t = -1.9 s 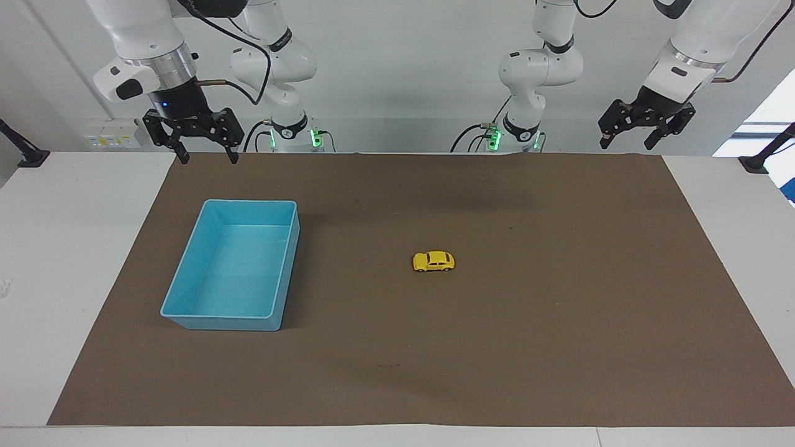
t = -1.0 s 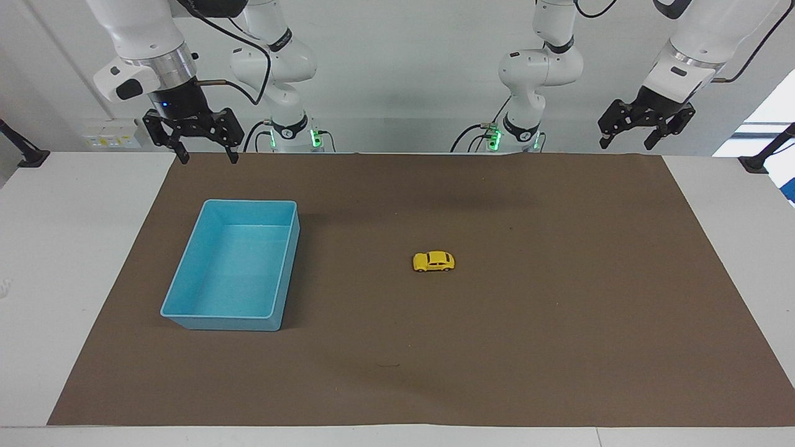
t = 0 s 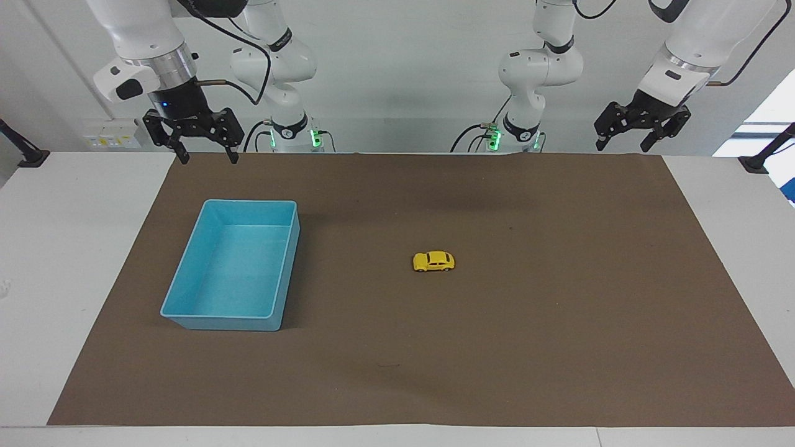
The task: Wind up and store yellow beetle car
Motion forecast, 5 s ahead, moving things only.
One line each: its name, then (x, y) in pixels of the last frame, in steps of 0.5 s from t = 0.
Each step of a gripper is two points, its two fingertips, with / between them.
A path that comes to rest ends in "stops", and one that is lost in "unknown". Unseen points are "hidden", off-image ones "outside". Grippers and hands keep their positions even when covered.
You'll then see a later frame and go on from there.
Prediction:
robot's left gripper: (602, 147)/(644, 148) (601, 155)/(642, 156) (607, 160)/(642, 152) (599, 174)/(624, 157) (562, 201)/(580, 178) (534, 231)/(535, 202) (481, 257)/(474, 227) (445, 266)/(437, 237) (443, 275)/(432, 247) (440, 273)/(433, 252) (438, 270)/(434, 256)

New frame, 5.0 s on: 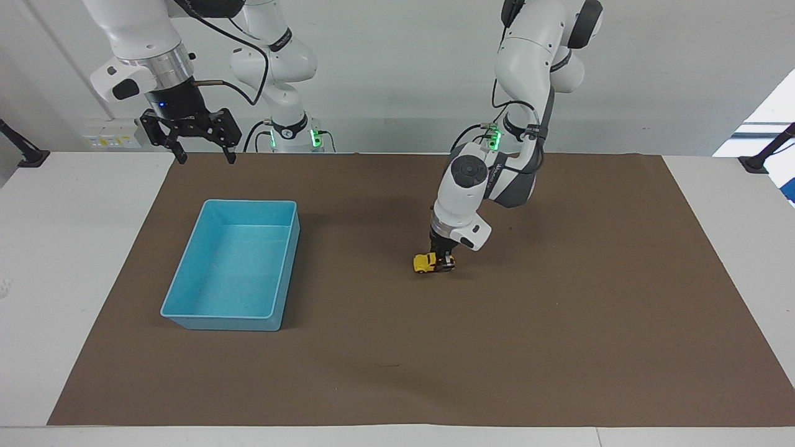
yellow beetle toy car: (434, 262) (443, 264) (456, 265) (477, 268) (483, 269) (416, 274) (317, 279) stops
robot's left gripper: (438, 270)/(434, 256) (441, 270)/(438, 256) (462, 274)/(458, 259) (483, 276)/(478, 261) (489, 277)/(484, 262) (503, 270)/(493, 239) (510, 272)/(505, 240) (532, 264)/(540, 237) (541, 241)/(568, 224) (563, 224)/(599, 219) (587, 186)/(627, 186)
robot's right gripper: (185, 160)/(230, 161) (185, 160)/(230, 161) (185, 160)/(230, 161) (185, 160)/(230, 161) (183, 160)/(229, 161) (180, 160)/(226, 161) (180, 160)/(226, 161) (182, 160)/(227, 161) (190, 161)/(235, 160) (198, 164)/(245, 156) (212, 168)/(256, 149)

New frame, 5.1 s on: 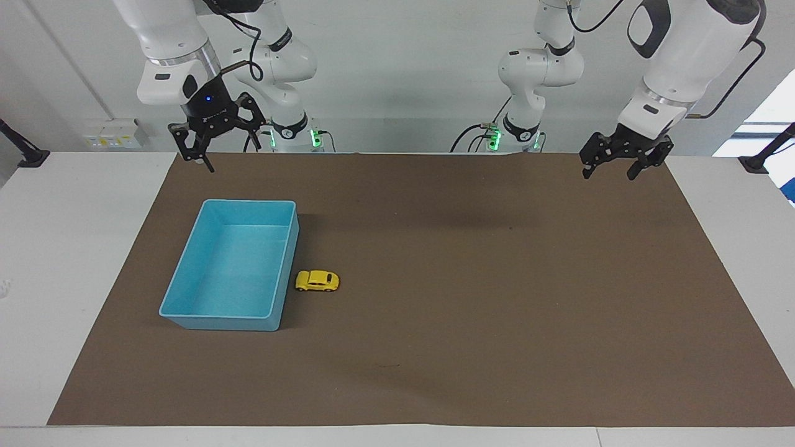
robot's left gripper: (589, 173)/(630, 174) (588, 159)/(630, 161) (588, 157)/(630, 159) (595, 158)/(637, 160) stops
robot's right gripper: (213, 169)/(255, 148) (235, 179)/(266, 150) (260, 202)/(279, 169) (282, 225)/(292, 191) (289, 243)/(297, 209) (299, 263)/(306, 229) (306, 272)/(309, 239) (309, 277)/(312, 246) (315, 284)/(317, 253) (316, 290)/(317, 260) (316, 293)/(317, 265)

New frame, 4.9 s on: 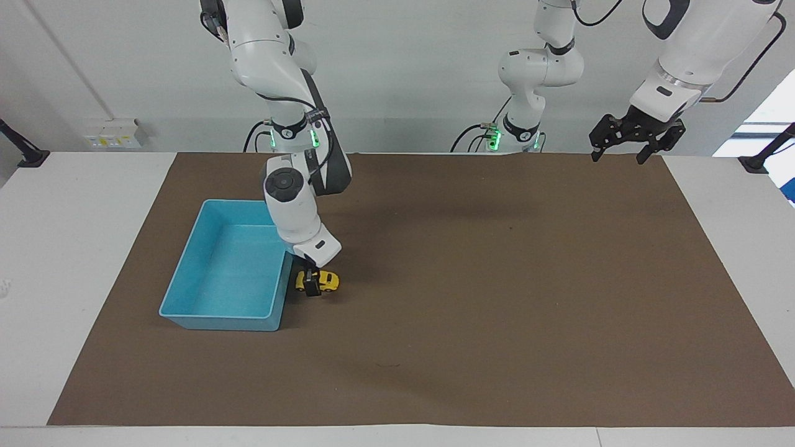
yellow beetle toy car: (317, 281) (317, 281) (319, 281) (320, 281) (325, 275) (315, 259) (279, 247) (261, 242) (247, 240) (240, 245) (244, 255)
robot's right gripper: (316, 294)/(317, 264) (317, 291)/(318, 269) (319, 288)/(319, 274) (320, 289)/(320, 274) (326, 282)/(327, 267) (316, 264)/(317, 249) (275, 255)/(277, 240) (250, 250)/(253, 234) (244, 248)/(248, 233) (237, 252)/(241, 238) (242, 263)/(246, 249)

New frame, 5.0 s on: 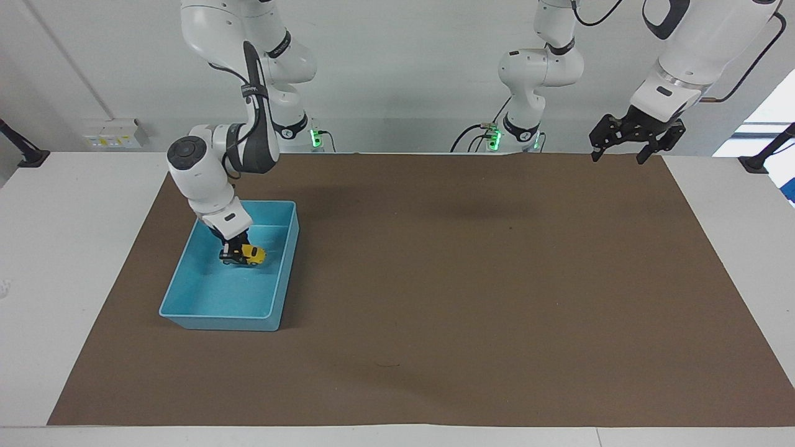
robot's right gripper: (242, 262)/(246, 249) (242, 268)/(246, 254) (243, 270)/(246, 255) (239, 275)/(247, 246) (237, 275)/(245, 246) (228, 265)/(237, 235) (224, 256)/(234, 224) (223, 250)/(235, 218) (224, 226)/(242, 194) (214, 211)/(246, 184) (207, 191)/(248, 171)

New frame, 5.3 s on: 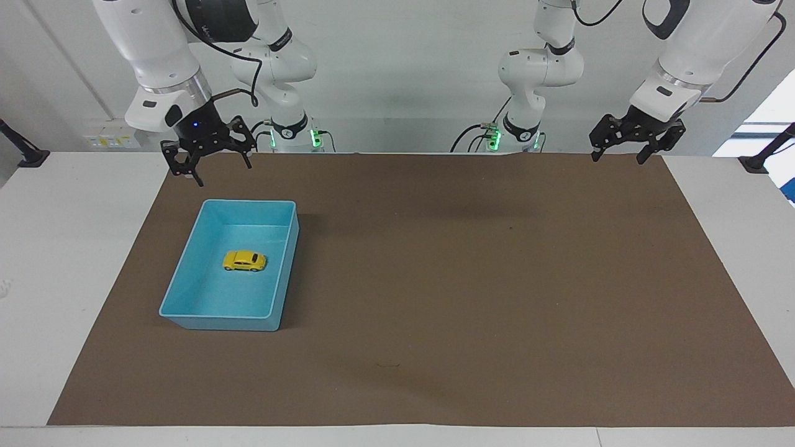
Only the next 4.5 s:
robot's right gripper: (203, 183)/(247, 167) (197, 162)/(243, 154) (178, 144)/(222, 144) (184, 132)/(228, 133) (178, 136)/(224, 138) stops

